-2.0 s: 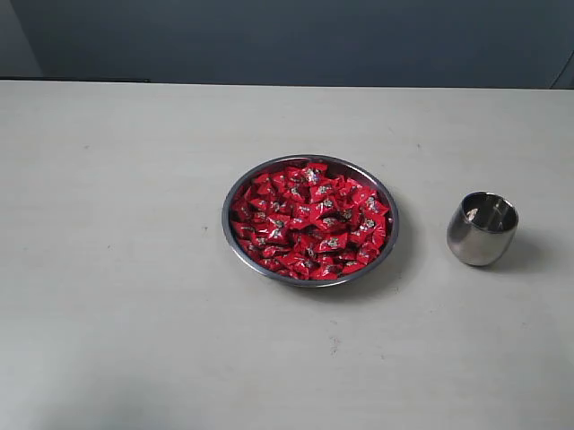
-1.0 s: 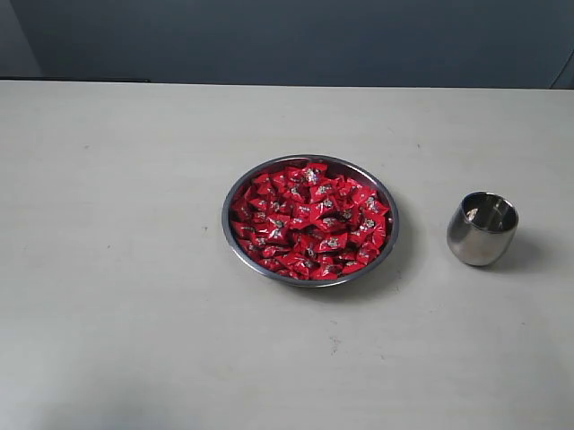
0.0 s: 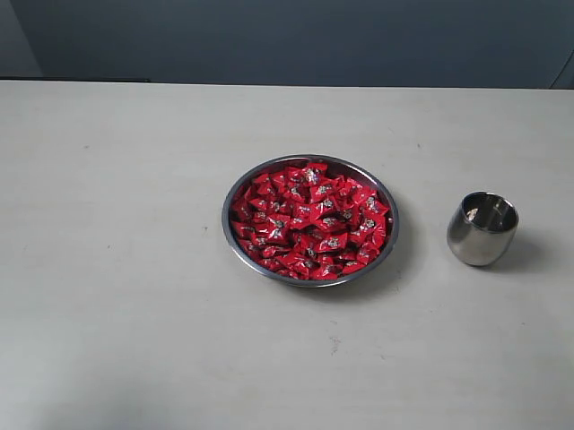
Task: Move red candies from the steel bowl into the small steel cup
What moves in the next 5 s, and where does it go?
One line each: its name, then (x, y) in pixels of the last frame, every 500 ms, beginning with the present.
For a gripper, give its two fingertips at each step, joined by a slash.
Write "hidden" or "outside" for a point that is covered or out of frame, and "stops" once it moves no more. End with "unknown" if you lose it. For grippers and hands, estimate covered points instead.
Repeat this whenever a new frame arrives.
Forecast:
red wrapped candy: (323, 208) (323, 208) (323, 208) (323, 208) (323, 208) (323, 208) (323, 208) hidden (315, 198) (321, 174) (382, 147)
robot's right gripper: outside outside outside (449, 78)/(449, 78) (342, 178)/(361, 173) (300, 186)/(326, 182) (310, 213)/(335, 207) (308, 218)/(333, 213) (316, 211)/(321, 210) (317, 183)/(317, 183) (376, 119)/(376, 119)

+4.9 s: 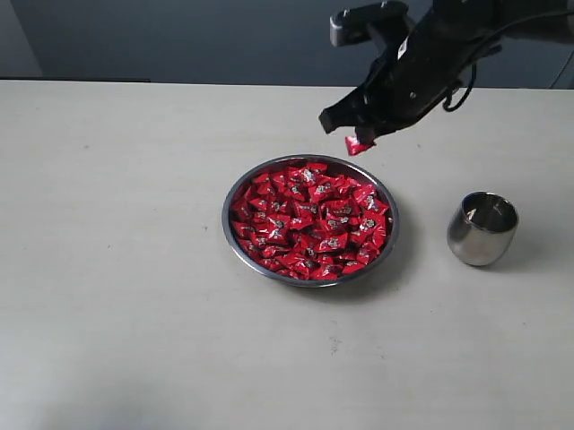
red wrapped candy: (359, 144) (475, 156) hidden hidden hidden hidden hidden hidden hidden hidden hidden
robot's right gripper: (357, 138)/(357, 138) (475, 149)/(475, 149) (492, 177)/(492, 177) (492, 198)/(494, 198) (476, 200)/(510, 194) (362, 177)/(391, 171) (334, 200)/(359, 193) (324, 215)/(347, 207) (333, 215)/(343, 211) (344, 139)/(357, 135) (475, 156)/(491, 153)

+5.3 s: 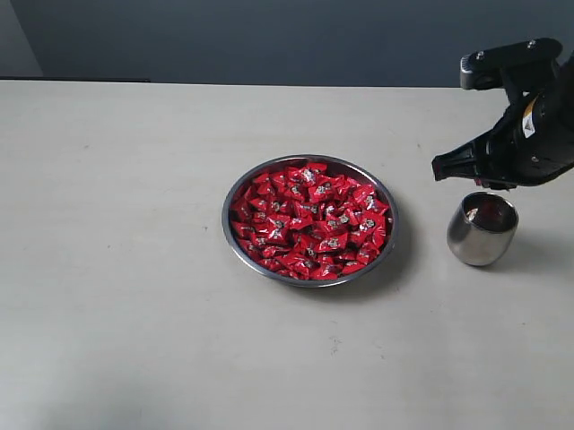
red wrapped candy: (485, 182) (490, 215) (495, 222) (495, 222) (495, 222) (495, 222) (495, 222) (495, 222) (495, 222) hidden hidden
red wrapped candy: (300, 223) (300, 223) (300, 223) (300, 223) hidden hidden hidden hidden (498, 157) hidden hidden
robot's right gripper: (482, 181)/(499, 178) (491, 204)/(507, 202) (446, 192)/(476, 189) (322, 193)/(346, 187) (310, 237)/(331, 224) (308, 231)/(328, 217) (315, 236)/(334, 223) (361, 179)/(362, 179) (526, 146)/(526, 146) (486, 191)/(487, 191) (469, 193)/(498, 190)

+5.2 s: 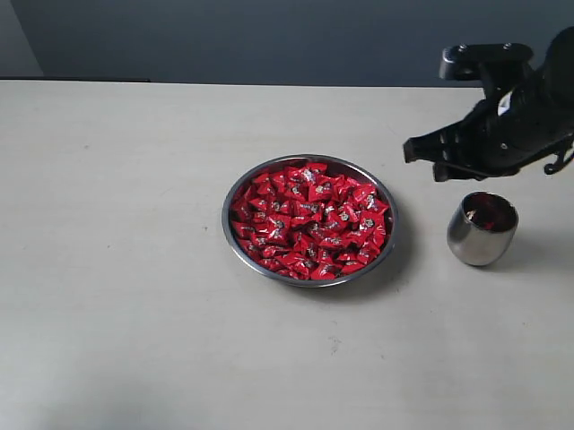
red wrapped candy: (333, 242) (333, 242) hidden (330, 241) (339, 197) (445, 145) (492, 178) (488, 213) (485, 221) hidden hidden
robot's right gripper: (432, 178)/(460, 176) (322, 220)/(343, 211) (314, 255)/(334, 244) (329, 244)/(329, 244) (329, 190)/(329, 190) (429, 131)/(430, 131) (496, 180)/(496, 180) (491, 196)/(491, 196) (466, 196)/(493, 196) (319, 170)/(341, 166) (282, 231)/(300, 219)

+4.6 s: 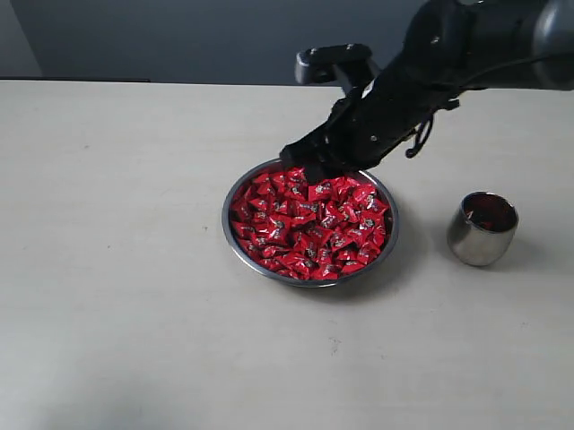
red wrapped candy: (279, 223) (279, 223) hidden hidden hidden hidden hidden hidden (500, 202) (490, 216) (487, 220)
robot's right gripper: (301, 181)/(322, 175) (288, 230)/(304, 217) (286, 238)/(300, 223) (297, 222)/(297, 222) (323, 215)/(323, 215) (346, 189)/(346, 189) (454, 133)/(454, 133) (492, 190)/(492, 190) (510, 203)/(510, 203) (490, 205)/(515, 202) (398, 173)/(417, 172)

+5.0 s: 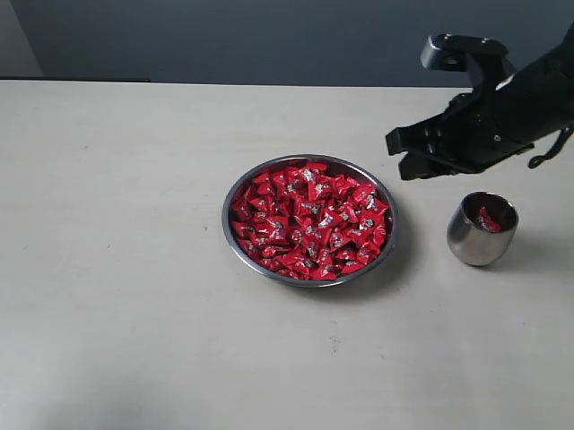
red wrapped candy: (309, 208) (309, 208) hidden (314, 197) (385, 187) (474, 175) (488, 198) (481, 206) (476, 211) stops
robot's right gripper: (398, 173)/(417, 172) (304, 193)/(319, 186) (295, 210)/(307, 201) (306, 203)/(307, 203) (324, 151)/(324, 151) (451, 149)/(452, 149) (490, 186)/(490, 186) (475, 197)/(476, 197) (466, 200)/(490, 197) (449, 159)/(475, 157) (356, 154)/(376, 151)

